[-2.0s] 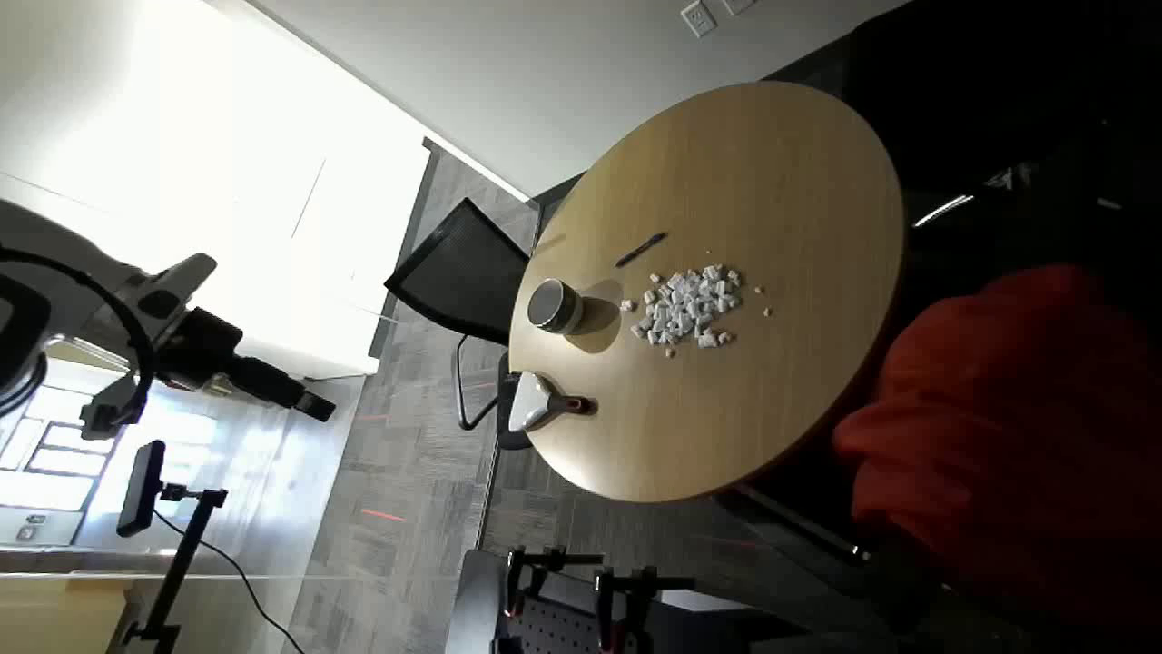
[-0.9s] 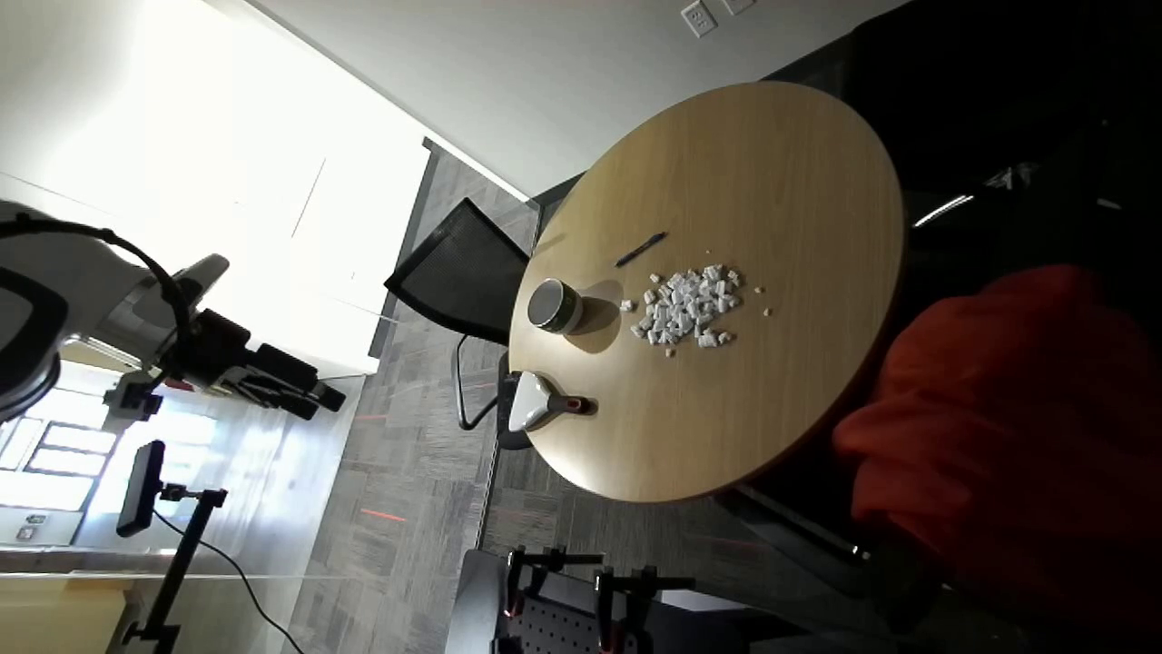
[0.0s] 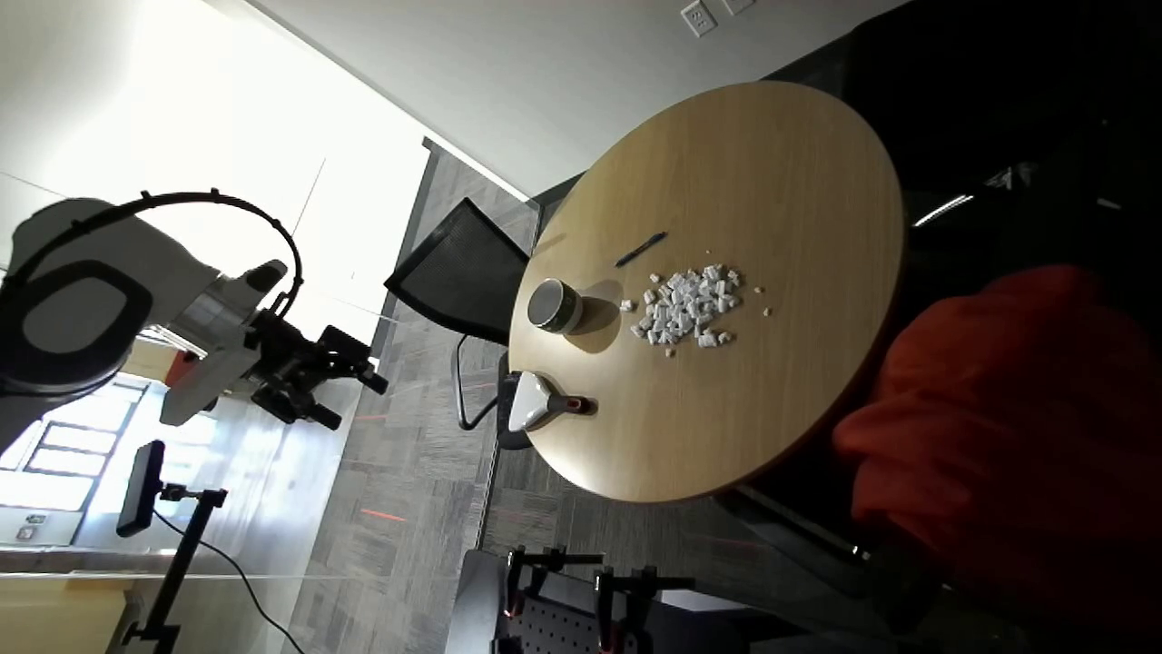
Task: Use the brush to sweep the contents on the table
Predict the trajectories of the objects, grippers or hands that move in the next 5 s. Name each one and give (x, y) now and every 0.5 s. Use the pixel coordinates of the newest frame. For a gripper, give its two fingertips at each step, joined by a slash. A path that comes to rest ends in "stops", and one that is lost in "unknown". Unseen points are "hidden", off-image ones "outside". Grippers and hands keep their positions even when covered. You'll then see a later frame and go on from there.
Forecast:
gripper: (385, 388)/(342, 421) (395, 376)/(352, 418) (398, 365)/(361, 411) (419, 338)/(396, 390) (444, 350)/(424, 401) (453, 354)/(433, 405) (496, 367)/(487, 414) (515, 383)/(508, 427) (520, 377)/(513, 421) (521, 356)/(518, 398) (547, 369)/(540, 411)

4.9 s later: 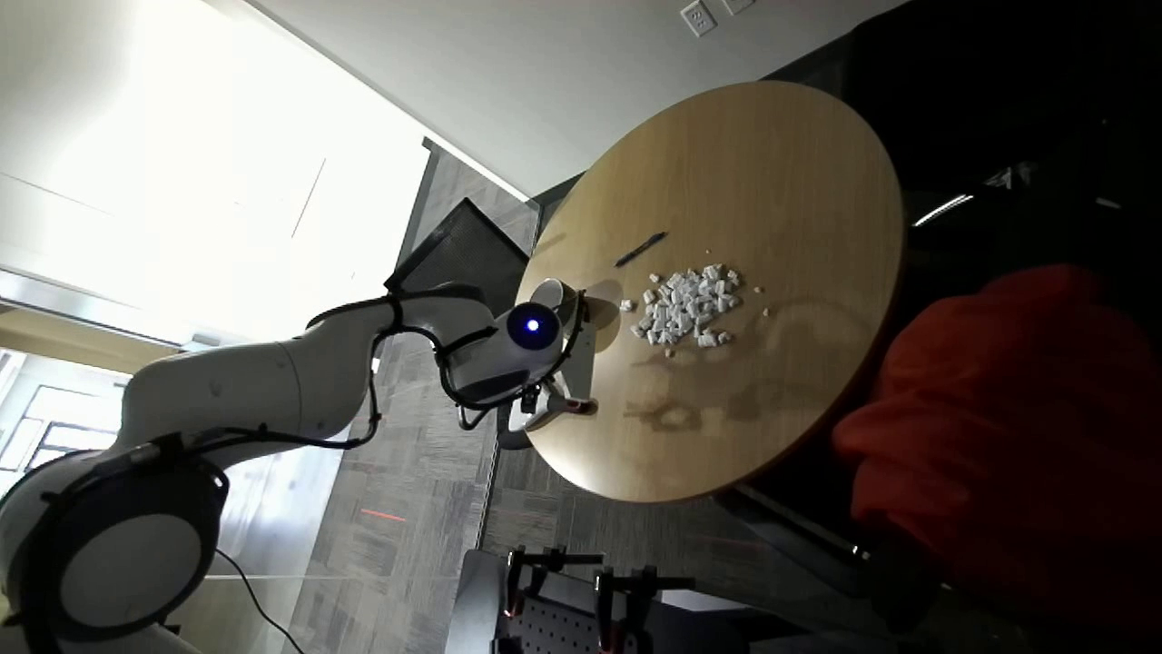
gripper: (539, 359)/(534, 401) (549, 375)/(541, 416) (545, 372)/(538, 413) (552, 379)/(546, 419) (561, 391)/(557, 431) (558, 389)/(556, 429) (558, 393)/(553, 432) (550, 386)/(541, 424) (552, 382)/(540, 418) (557, 387)/(545, 422) (559, 387)/(550, 424)

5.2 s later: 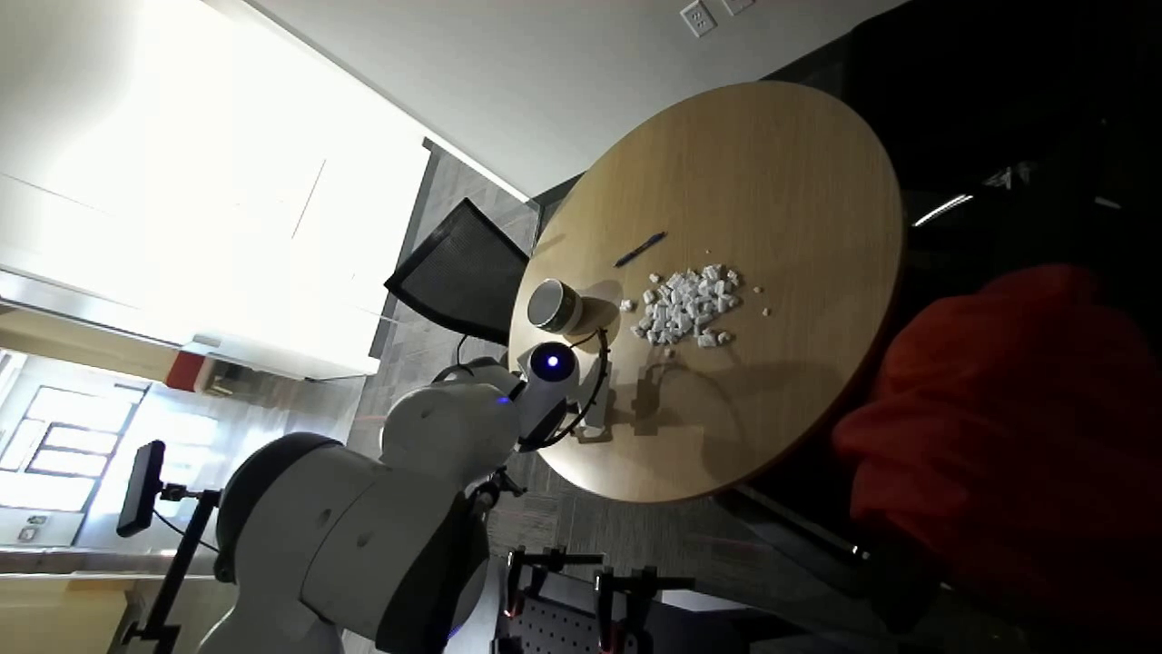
gripper: (561, 389)/(554, 427) (566, 394)/(563, 433) (565, 392)/(563, 432) (561, 390)/(558, 430) (559, 396)/(557, 421) (558, 400)/(557, 416) (541, 384)/(537, 400) (525, 368)/(520, 385) (514, 362)/(508, 380) (521, 364)/(514, 382) (529, 349)/(523, 368)

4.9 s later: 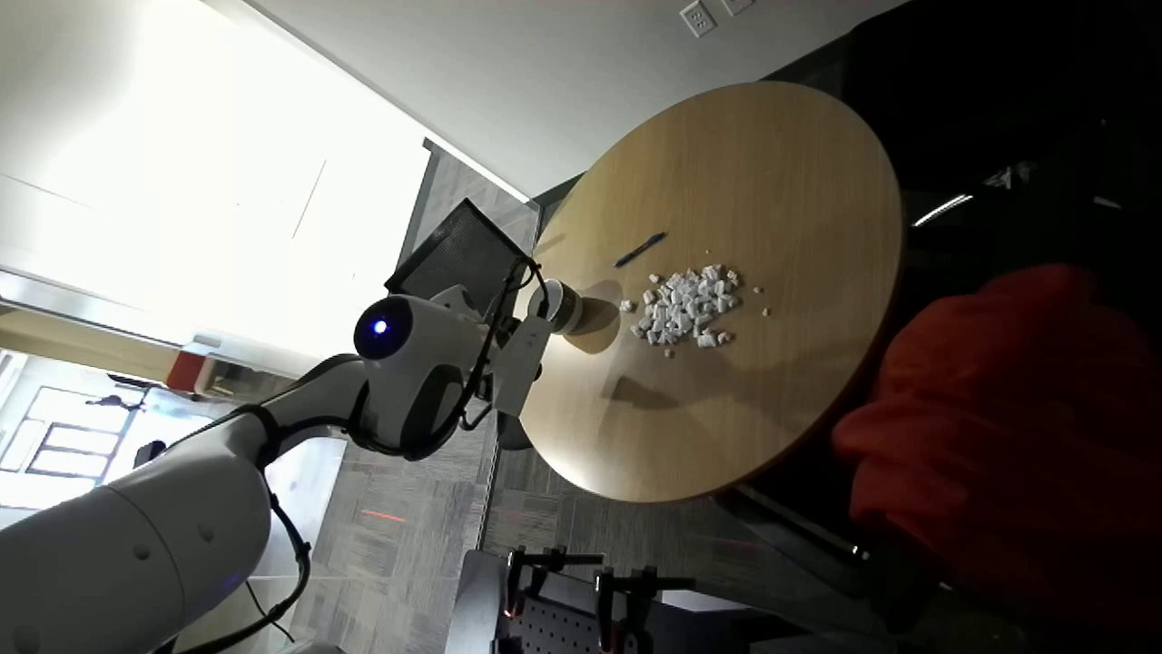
white brush with red and black handle: hidden hidden hidden hidden (570, 309) (575, 306) (579, 303) (593, 294) (607, 294) (625, 295) (648, 297)
gripper: (527, 354)/(521, 373) (551, 317)/(544, 337) (586, 299)/(577, 320) (604, 301)/(596, 322) (595, 289)/(590, 309) (597, 289)/(591, 309) (603, 285)/(599, 304) (613, 275)/(608, 294) (622, 275)/(617, 294) (636, 276)/(632, 295) (660, 277)/(655, 297)

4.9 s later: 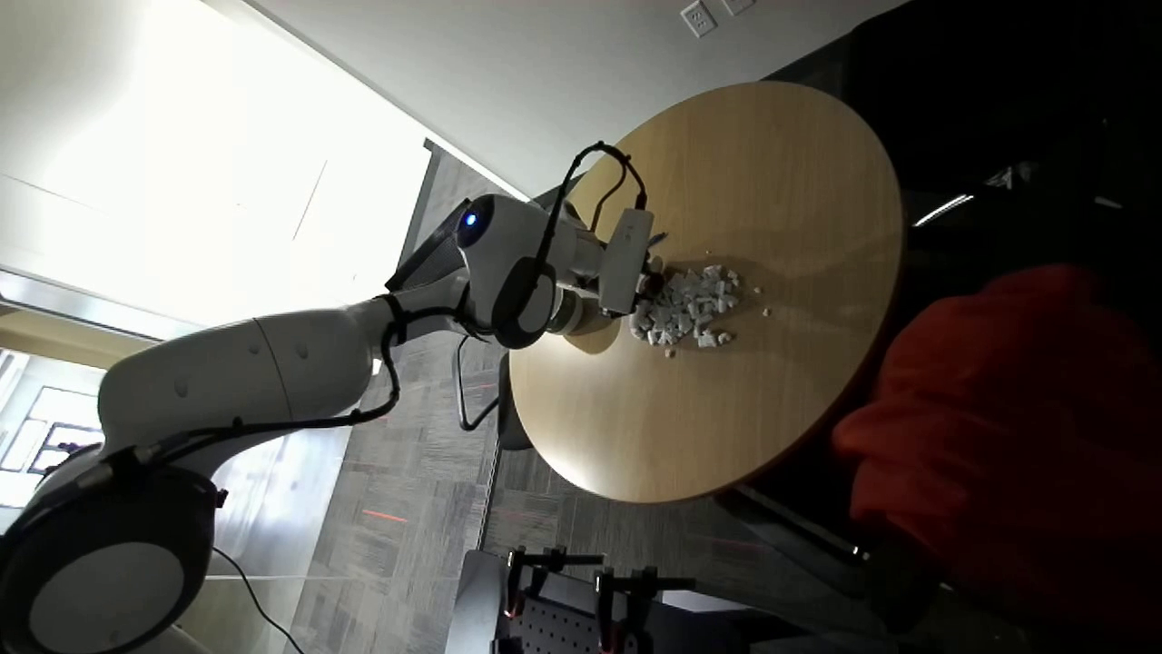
white brush with red and black handle: (645, 296) (673, 305) (675, 310) (639, 308) (602, 306) (611, 313) (638, 323) (669, 335) (650, 311) (667, 241) (695, 219)
pile of small white pieces: (688, 307) (710, 314) (726, 319) (733, 322) (741, 324) stops
gripper: (656, 276)/(651, 296) (682, 288)/(676, 309) (714, 288)/(708, 311) (678, 277)/(671, 300) (610, 280)/(604, 300) (610, 297)/(606, 316) (636, 303)/(633, 323) (672, 304)/(669, 328) (658, 292)/(651, 315) (663, 234)/(653, 256) (695, 219)/(683, 240)

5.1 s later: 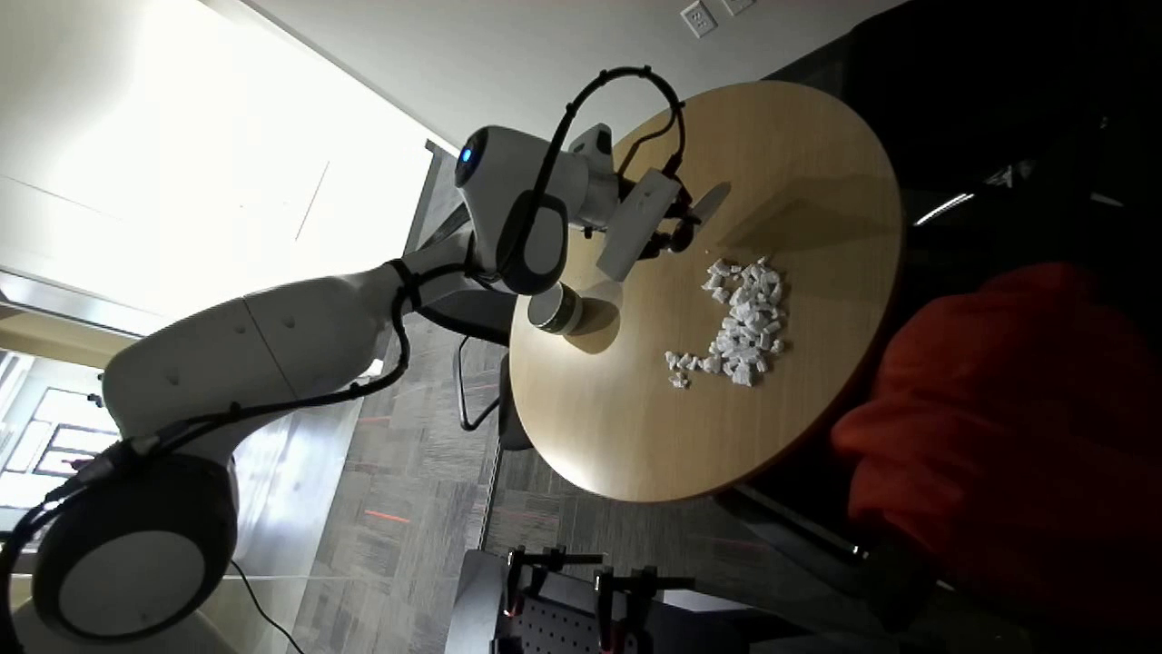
white brush with red and black handle: (699, 218) (702, 232) (715, 240) (727, 252) (739, 270) (732, 288) (694, 276) (635, 282) (593, 288) (608, 290) (628, 292)
gripper: (697, 220)/(685, 240) (702, 231)/(689, 249) (715, 236)/(700, 254) (724, 251)/(707, 269) (740, 263)/(723, 281) (745, 286)/(726, 305) (688, 254)/(675, 275) (614, 256)/(608, 276) (608, 261)/(602, 281) (626, 268)/(623, 287) (675, 272)/(672, 291)

